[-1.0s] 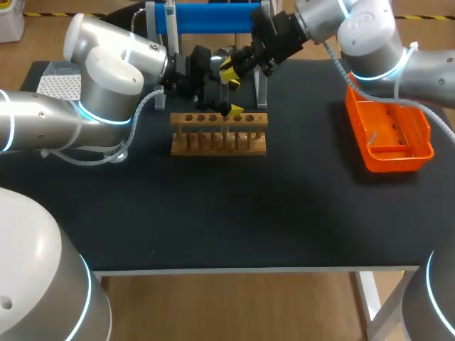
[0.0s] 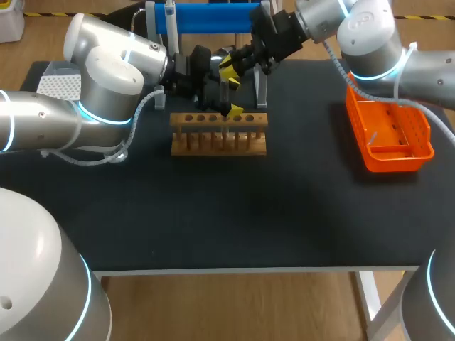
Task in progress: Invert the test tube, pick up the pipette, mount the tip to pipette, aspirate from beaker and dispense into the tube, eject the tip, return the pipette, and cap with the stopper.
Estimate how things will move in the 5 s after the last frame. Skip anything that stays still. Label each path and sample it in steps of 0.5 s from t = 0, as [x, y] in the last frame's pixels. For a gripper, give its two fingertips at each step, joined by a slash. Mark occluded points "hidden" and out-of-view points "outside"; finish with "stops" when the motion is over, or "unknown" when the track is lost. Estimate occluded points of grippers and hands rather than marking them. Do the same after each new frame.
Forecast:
robot's right gripper: [219, 76]/[218, 72] [220, 80]/[219, 76] [220, 84]/[219, 80] [225, 81]/[222, 64] [235, 75]/[232, 62] [224, 70]/[224, 70] [219, 73]/[219, 73] [216, 72]/[216, 72] [216, 74]/[216, 74] [217, 66]/[217, 66] [246, 64]/[243, 47]

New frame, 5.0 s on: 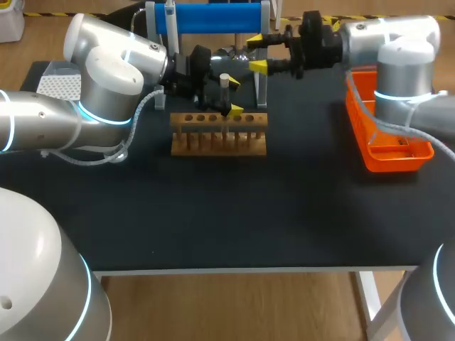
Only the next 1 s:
robot's right gripper: [246, 64]/[243, 47] [269, 80]/[266, 52] [268, 81]/[265, 52]

